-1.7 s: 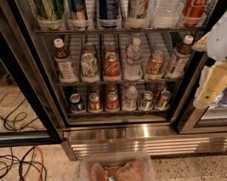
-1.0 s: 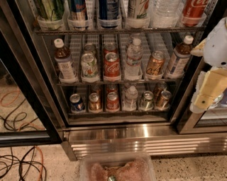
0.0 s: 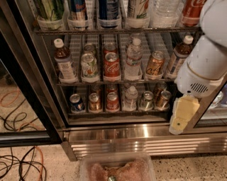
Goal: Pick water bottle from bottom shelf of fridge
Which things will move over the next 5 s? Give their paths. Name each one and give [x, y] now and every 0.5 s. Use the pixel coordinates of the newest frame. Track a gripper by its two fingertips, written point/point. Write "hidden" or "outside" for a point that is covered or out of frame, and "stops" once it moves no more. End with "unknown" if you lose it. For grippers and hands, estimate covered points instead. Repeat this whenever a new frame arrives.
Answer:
robot gripper: [173, 133]/[175, 82] [174, 135]/[176, 84] [167, 141]/[176, 93] [157, 148]/[174, 106] [153, 152]/[172, 113] [147, 154]/[168, 119] [139, 146]/[163, 119] [134, 138]/[161, 117] [132, 139]/[160, 119] [130, 135]/[157, 118] [127, 131]/[155, 116]

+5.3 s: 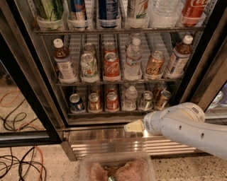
robot gripper: [125, 128]/[153, 116] [121, 125]/[149, 115] [118, 121]/[147, 114] [117, 117]/[146, 112] [118, 112]/[147, 109] [118, 109]/[146, 107] [118, 106]/[145, 105] [117, 104]/[144, 103] [116, 102]/[143, 101] [117, 100]/[144, 100] [118, 97]/[144, 98]

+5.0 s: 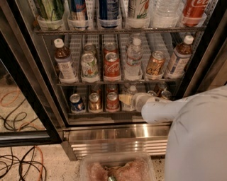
clear plastic water bottle: [131, 98] [131, 97] [131, 97] [132, 97] [132, 97] [133, 98] [133, 99] [134, 100] [134, 102] [137, 103] [138, 103]
robot gripper: [118, 97]/[144, 98] [120, 95]/[143, 96] [123, 94]/[142, 95] [124, 95]/[139, 95] [125, 96]/[139, 97] [126, 98]/[139, 99] [126, 99]/[140, 100] [126, 102]/[140, 102] [126, 104]/[141, 105] [128, 106]/[143, 106] [129, 106]/[144, 106]

